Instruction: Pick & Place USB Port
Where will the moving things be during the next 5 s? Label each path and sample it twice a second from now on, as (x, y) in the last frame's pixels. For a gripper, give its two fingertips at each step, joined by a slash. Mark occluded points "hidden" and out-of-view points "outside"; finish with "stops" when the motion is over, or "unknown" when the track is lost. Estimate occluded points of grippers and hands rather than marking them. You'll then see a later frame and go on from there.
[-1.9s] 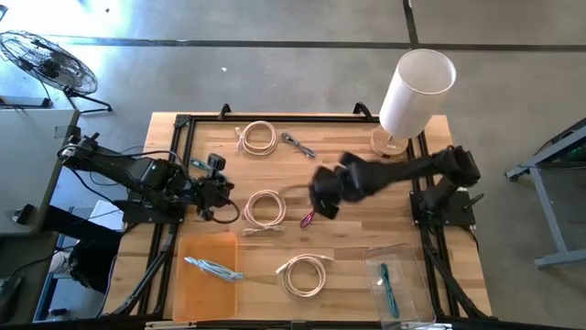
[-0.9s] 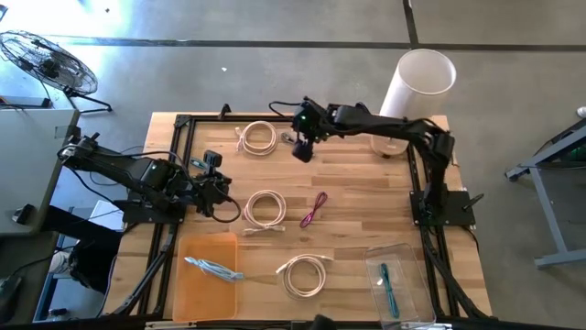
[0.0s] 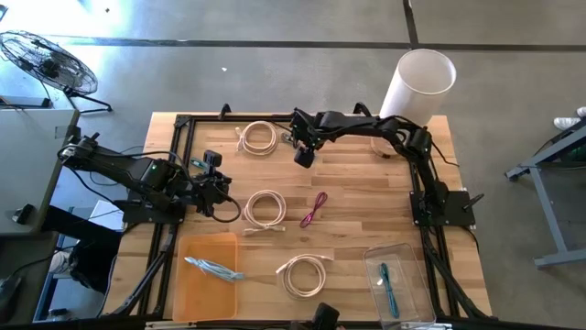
gray bundled USB cable: (298, 145) (298, 145) (297, 147) (320, 163) (348, 207) (378, 259) (390, 283) hidden hidden (394, 293) (394, 293)
robot's left gripper: (231, 179)/(231, 180) (232, 179)/(231, 180) (232, 179)/(231, 180) (230, 182)/(230, 184) (240, 191)/(240, 192) (245, 192)/(245, 194) (243, 210)/(243, 211) (244, 208)/(243, 209) (246, 175)/(246, 176) (240, 147)/(239, 153) (240, 133)/(239, 146)
robot's right gripper: (303, 154)/(309, 144) (309, 160)/(314, 150) (310, 158)/(310, 157) (332, 172)/(332, 171) (377, 251)/(378, 251) (401, 304)/(402, 304) (400, 308)/(402, 307) (398, 307)/(408, 300) (376, 270)/(383, 260) (359, 245)/(363, 236) (353, 233)/(356, 223)

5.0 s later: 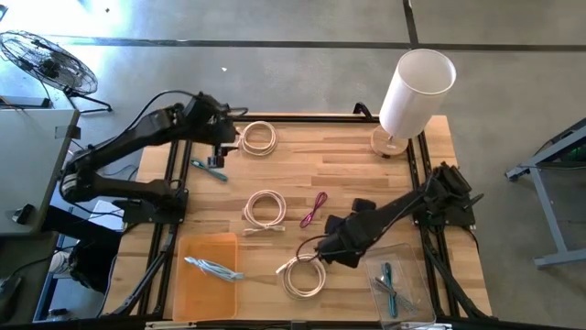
robot's left gripper: (239, 134)/(238, 147) (243, 133)/(242, 144) (246, 131)/(246, 141) (256, 136)/(255, 146) (257, 140)/(255, 149) (257, 145)/(256, 154) (260, 149)/(259, 159) (260, 148)/(260, 157) (260, 155)/(260, 155) (262, 155)/(262, 156) (259, 147)/(259, 147)
robot's right gripper: (354, 235)/(357, 225) (346, 210)/(349, 201) (341, 200)/(344, 191) (340, 201)/(343, 191) (340, 200)/(343, 192) (339, 201)/(342, 192) (338, 201)/(340, 192) (337, 203)/(339, 194) stops

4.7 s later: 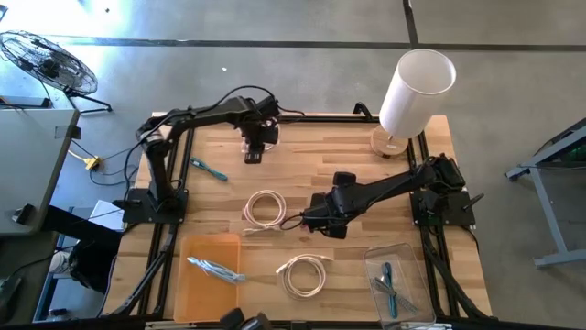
white coiled cable: (259, 137) (255, 138) (251, 160) (225, 206) (215, 247) (214, 254) (214, 259) (215, 265) stops
light blue coiled cable: (217, 270) (217, 270) (217, 270) (217, 270) (217, 271) (214, 284) (211, 292) stops
robot's left gripper: (262, 152)/(262, 152) (254, 145)/(254, 145) (248, 186)/(247, 186) (222, 239)/(222, 239) (212, 280)/(212, 281) (207, 287)/(207, 288) (210, 280)/(210, 281) (209, 271)/(207, 283) (222, 248)/(215, 261) (226, 205)/(215, 225) (217, 157)/(212, 180)
robot's right gripper: (337, 207)/(338, 197) (337, 206)/(338, 197) (337, 210)/(339, 201) (339, 221)/(341, 212) (339, 222)/(341, 212) (337, 223)/(339, 214) (335, 227)/(337, 218) (335, 227)/(337, 218) (335, 229)/(337, 219) (337, 234)/(339, 224) (338, 238)/(340, 229)

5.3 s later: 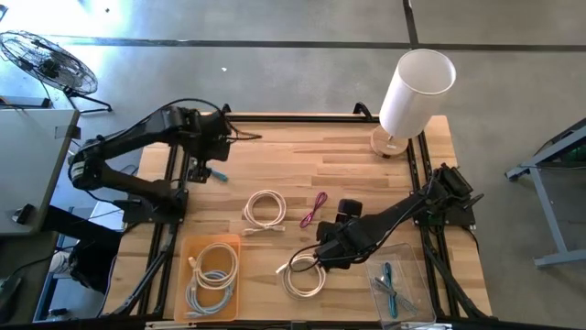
teal bundled USB cable: (209, 170) (209, 170) (209, 170) (209, 170) (209, 170) (209, 170) (209, 170) (209, 169) (214, 167) (240, 171) (259, 174)
robot's left gripper: (217, 150)/(211, 172) (208, 149)/(203, 167) (211, 157)/(207, 174) (214, 159)/(210, 176) (213, 162)/(210, 178) (214, 166)/(210, 182) (215, 168)/(213, 183) (215, 173)/(214, 178) (217, 174)/(217, 174) (246, 170)/(246, 171) (266, 172)/(266, 173)
robot's right gripper: (336, 233)/(338, 224) (332, 216)/(333, 207) (326, 205)/(328, 196) (320, 196)/(321, 187) (320, 196)/(321, 186) (320, 196)/(321, 186) (319, 197)/(321, 188) (319, 201)/(320, 192) (320, 210)/(320, 200) (320, 210)/(321, 200) (309, 199)/(310, 190)

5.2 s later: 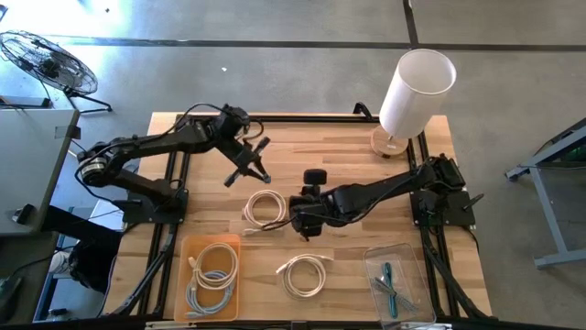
teal bundled USB cable: (265, 179) (267, 188) (269, 196) hidden hidden hidden hidden hidden hidden hidden hidden
robot's left gripper: (270, 181)/(269, 182) (269, 199)/(268, 199) (270, 204)/(270, 205) (275, 203)/(274, 204) (276, 202)/(275, 203) (283, 194)/(279, 198) (288, 193)/(279, 205) (269, 168)/(263, 183) (264, 169)/(258, 183) (264, 174)/(257, 187) (268, 176)/(261, 188)
robot's right gripper: (300, 200)/(300, 193) (291, 207)/(291, 202) (278, 209)/(278, 193) (274, 214)/(273, 197) (274, 202)/(274, 201) (277, 203)/(277, 200) (281, 203)/(280, 202) (323, 188)/(323, 187) (355, 221)/(356, 220) (350, 244)/(351, 244) (384, 284)/(385, 284)

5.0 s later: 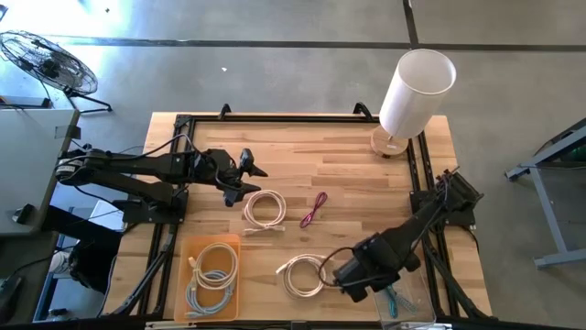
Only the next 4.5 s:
robot's left gripper: (268, 176)/(261, 188) (268, 185)/(260, 197) (266, 186)/(258, 198) (265, 187)/(256, 199) (263, 187)/(255, 200) (260, 188)/(252, 202) stops
robot's right gripper: (384, 284)/(385, 284) (390, 304)/(391, 303) (402, 299)/(407, 296) (404, 301)/(416, 293) (394, 262)/(408, 256) (331, 251)/(335, 236) (325, 230)/(324, 214) (324, 218)/(321, 204) (321, 214)/(316, 202) (320, 213)/(314, 202)

